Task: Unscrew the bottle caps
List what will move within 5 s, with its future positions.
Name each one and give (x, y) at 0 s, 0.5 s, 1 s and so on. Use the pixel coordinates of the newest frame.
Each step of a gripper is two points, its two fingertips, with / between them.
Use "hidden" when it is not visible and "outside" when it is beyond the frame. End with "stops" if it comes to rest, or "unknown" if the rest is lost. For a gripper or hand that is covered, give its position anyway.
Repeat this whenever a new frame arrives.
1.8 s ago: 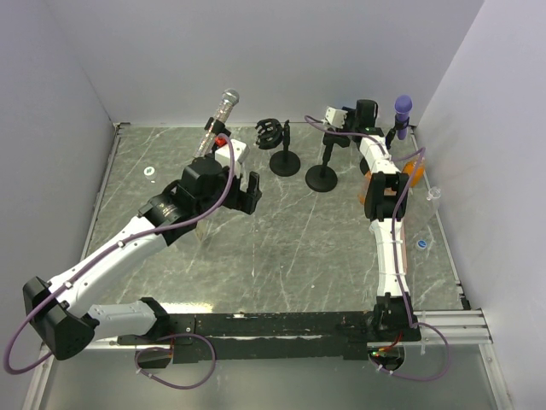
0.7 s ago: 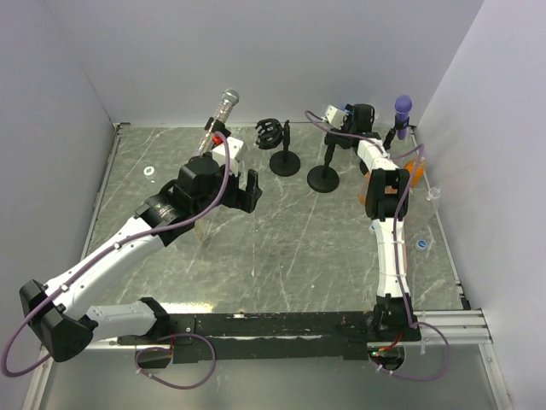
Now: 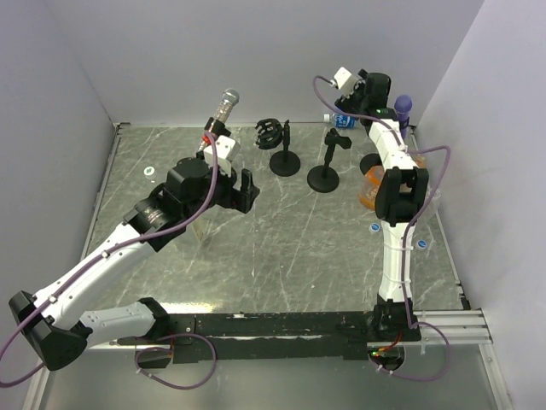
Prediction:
clear bottle with blue and white cap: hidden hidden hidden (206, 187) (206, 187) (209, 188) (229, 195) (249, 202) (268, 209) (270, 214) (269, 215)
robot's left gripper: (229, 177)/(258, 190) (228, 176)/(256, 189) (191, 180)/(225, 188) (161, 190)/(197, 189) (142, 197)/(178, 193) (146, 201)/(182, 198) (147, 202)/(182, 199) (170, 197)/(202, 204) (237, 194)/(253, 224) (269, 211)/(274, 246) (273, 219)/(278, 235)
robot's right gripper: (352, 105)/(368, 86) (330, 98)/(348, 76) (305, 145)/(314, 117) (234, 194)/(238, 173) (190, 188)/(208, 171) (188, 181)/(207, 165) (193, 178)/(200, 171) (215, 183)/(221, 175) (276, 195)/(276, 183) (281, 203)/(280, 192) (281, 198)/(280, 188)

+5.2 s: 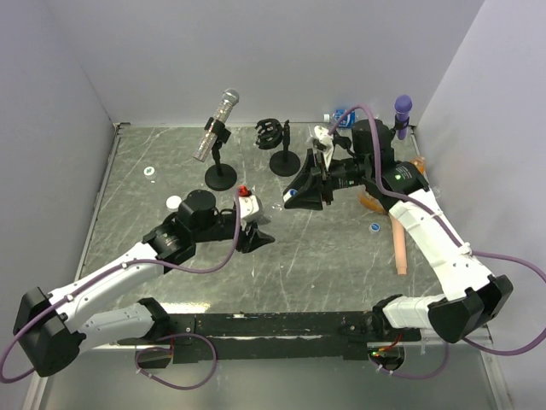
clear bottle with blue and white cap: (269, 215) (265, 219) (264, 219) (269, 210) (283, 173) (303, 129) (333, 109) (351, 108) (348, 111) (343, 115) (344, 116)
robot's left gripper: (269, 223)/(274, 237) (260, 229)/(263, 244) (260, 230)/(264, 245) (261, 231)/(265, 246) (253, 216)/(264, 245) (206, 178)/(232, 205) (212, 199)/(236, 223) (215, 204)/(238, 227) (218, 206)/(241, 228) (221, 206)/(244, 227) (222, 208)/(246, 229)
robot's right gripper: (285, 204)/(284, 193) (296, 220)/(294, 205) (294, 221)/(292, 201) (289, 222)/(287, 205) (288, 213)/(287, 204) (334, 122)/(341, 113) (356, 93)/(365, 88) (359, 104)/(369, 99) (354, 132)/(362, 126) (361, 112)/(370, 106) (359, 118)/(367, 113)

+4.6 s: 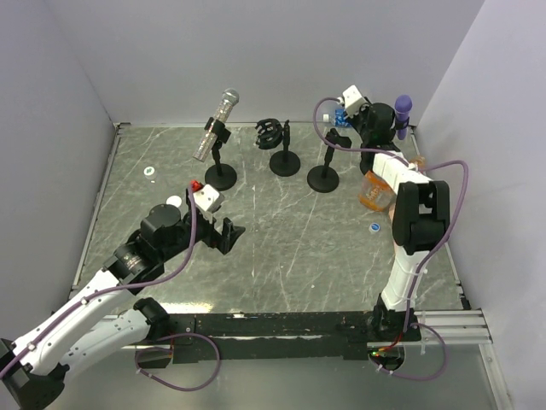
blue-labelled plastic bottle: (352, 119) (351, 118) (350, 118) (348, 118) (348, 118) (348, 117) (349, 117) (341, 117) (333, 118) (327, 118) (322, 118)
robot's right gripper: (361, 115)/(369, 109) (359, 119)/(367, 113) (362, 123)/(370, 117) (359, 130)/(367, 124) (362, 122)/(371, 117) (376, 121)/(385, 116) (378, 122)/(386, 117) (376, 124)/(385, 119) (372, 125)/(381, 121) (364, 132)/(372, 127) (364, 128)/(372, 123)

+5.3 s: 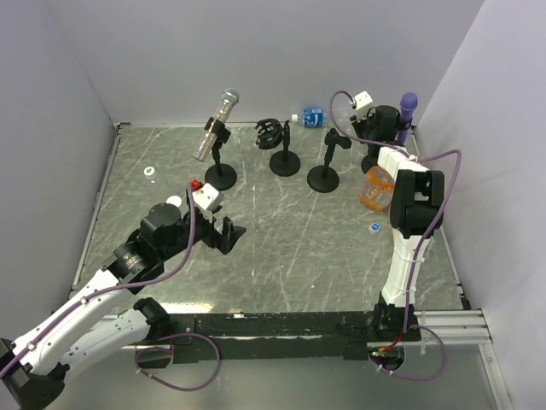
blue-labelled plastic bottle: (319, 118) (301, 120) (289, 124) (277, 129) (257, 141) (239, 150) (226, 153) (220, 147) (209, 137) (202, 131) (200, 129)
clear bottle with blue and white cap: (346, 120) (338, 113) (330, 105) (326, 103) (312, 125) (307, 118) (301, 94) (280, 92) (272, 97) (249, 93) (218, 81)
robot's left gripper: (222, 207)/(245, 228) (222, 208)/(245, 228) (221, 209)/(244, 229) (222, 209)/(245, 230) (222, 209)/(245, 230) (221, 209)/(244, 229) (218, 208)/(241, 228) (208, 208)/(233, 229) (202, 208)/(228, 227) (193, 191)/(223, 206) (179, 181)/(212, 195)
robot's right gripper: (359, 129)/(368, 125) (340, 124)/(347, 120) (340, 111)/(346, 108) (339, 98)/(346, 94) (322, 128)/(329, 124) (322, 120)/(329, 115) (326, 94)/(333, 88) (280, 106)/(287, 100) (279, 110)/(287, 105) (283, 79)/(291, 73) (232, 92)/(239, 84)

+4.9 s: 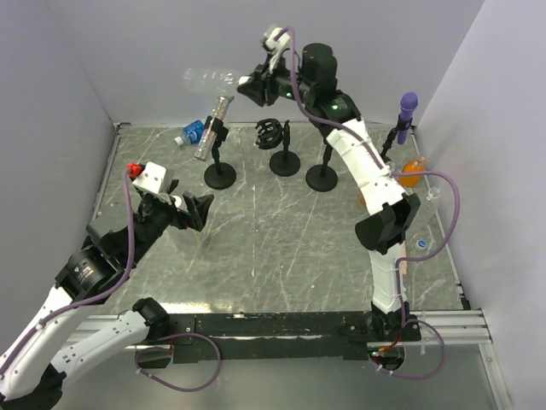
clear bottle with blue and white cap: (216, 81) (236, 83) (255, 84) (272, 122) (270, 157) (270, 158) stops
small clear bottle with green and white cap: hidden hidden hidden (156, 184) (156, 184) (156, 184) (154, 174) (150, 149) (152, 130) (160, 117) (167, 112)
robot's left gripper: (180, 181)/(213, 194) (174, 170)/(209, 181) (173, 141)/(208, 142) (141, 170)/(174, 157) (133, 170)/(160, 160) (139, 175)/(162, 168) (140, 179)/(158, 173) (142, 170)/(152, 167) (127, 102)/(137, 97) (143, 109)/(151, 104) (145, 102)/(153, 97)
robot's right gripper: (238, 88)/(244, 80) (228, 101)/(234, 93) (263, 88)/(270, 81) (296, 121)/(300, 112) (299, 153)/(302, 145) (298, 154)/(301, 146) (297, 154)/(300, 147) (297, 156)/(300, 149) (298, 158)/(301, 151) stops

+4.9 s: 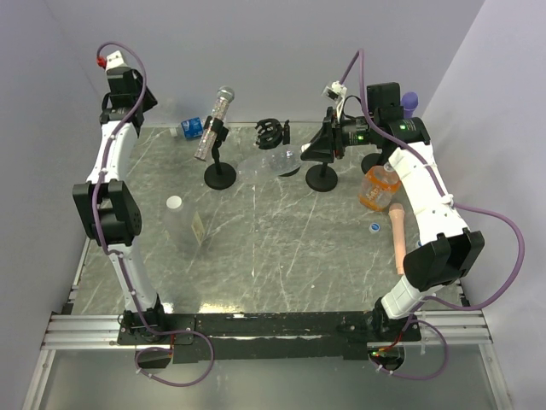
blue-labelled plastic bottle: (198, 126) (204, 126) (211, 128) (221, 132) (228, 135) stops
clear bottle with blue and white cap: (272, 161) (273, 161) (273, 161) (275, 160) (276, 160) (273, 156) (265, 147) (257, 139) (247, 136) (242, 141) (242, 144)
small clear bottle with green and white cap: (166, 112) (174, 115) (181, 119) (190, 126) (194, 127) (197, 129) (198, 131) (198, 132) (201, 133) (204, 135) (205, 139)
robot's left gripper: (143, 100)/(151, 96) (151, 109)/(159, 105) (161, 119)/(169, 115) (172, 126)/(180, 122) (182, 127)/(189, 123) (179, 125)/(186, 121) (181, 131)/(188, 128) (183, 133)/(190, 129) (186, 134)/(193, 130) (190, 131)/(197, 128) (191, 139)/(198, 135)
robot's right gripper: (301, 156)/(304, 150) (303, 155)/(306, 149) (303, 155)/(306, 149) (302, 155)/(305, 149) (303, 157)/(306, 152) (305, 141)/(310, 135) (288, 98)/(296, 94) (256, 115)/(264, 111) (250, 120)/(259, 115) (245, 135)/(253, 130) (250, 146)/(258, 140)

